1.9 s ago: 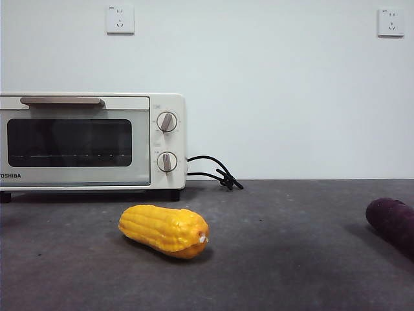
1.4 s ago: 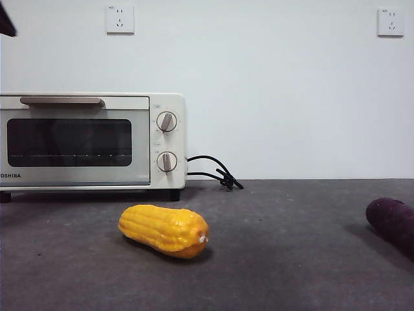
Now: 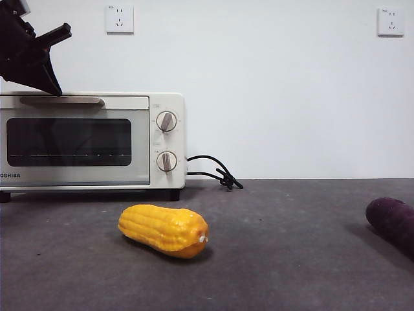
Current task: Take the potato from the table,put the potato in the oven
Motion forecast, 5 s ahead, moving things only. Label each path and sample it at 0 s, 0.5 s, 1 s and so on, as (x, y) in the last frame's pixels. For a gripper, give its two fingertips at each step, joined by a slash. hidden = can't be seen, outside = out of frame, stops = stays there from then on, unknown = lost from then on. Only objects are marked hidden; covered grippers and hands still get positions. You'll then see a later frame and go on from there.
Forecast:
oven door with window and handle: (74, 141) (74, 141) (74, 141) (73, 142) (71, 147) (68, 161) (67, 172) (65, 193) stops
left gripper: (59, 97)/(62, 95) (61, 98)/(64, 96) (59, 99)/(62, 97) (53, 102)/(57, 101) (42, 119)/(47, 118) (18, 152)/(24, 152) (7, 157)/(13, 157) (4, 159)/(10, 158) outside outside outside
right gripper: outside outside outside outside outside outside outside outside outside (0, 0)/(63, 60) (0, 50)/(20, 107)

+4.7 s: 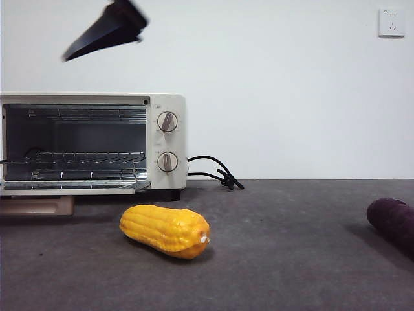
brown potato: hidden hidden hidden hidden hidden hidden hidden hidden (57, 110) (78, 89) (78, 117)
right gripper: (0, 0)/(63, 60) (0, 72)/(3, 128) (0, 126)/(1, 163) (0, 167)/(0, 192) (0, 200)/(0, 219) (0, 217)/(0, 230) (0, 196)/(0, 205) (0, 133)/(0, 135) (25, 115)/(55, 117) (59, 97)/(99, 103) (59, 127)/(99, 130)

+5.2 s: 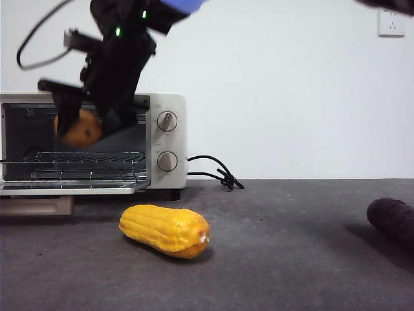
oven door with window and handle: (65, 193) (65, 193) (65, 193) (65, 193) (65, 193) (65, 193) (65, 193) (65, 193) (66, 182) (69, 159) (71, 144)
brown potato: (78, 128) (89, 131) (93, 144) (93, 143) (94, 143) (95, 143) (95, 143) (95, 143) (98, 140) (102, 135) (105, 133)
right gripper: (59, 137)/(99, 140) (71, 140)/(107, 142) (74, 153)/(111, 154) (68, 152)/(124, 152) (89, 113)/(153, 111) outside outside outside outside outside outside

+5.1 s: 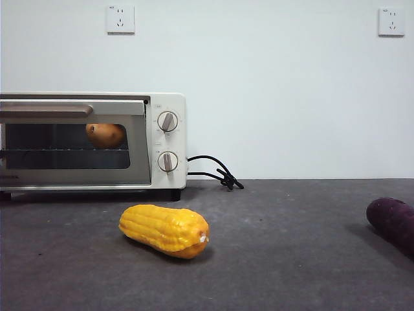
left gripper: (3, 155)/(5, 152) (22, 108)/(24, 106) (38, 99)/(41, 98) (52, 70)/(54, 68) outside outside outside outside outside outside outside

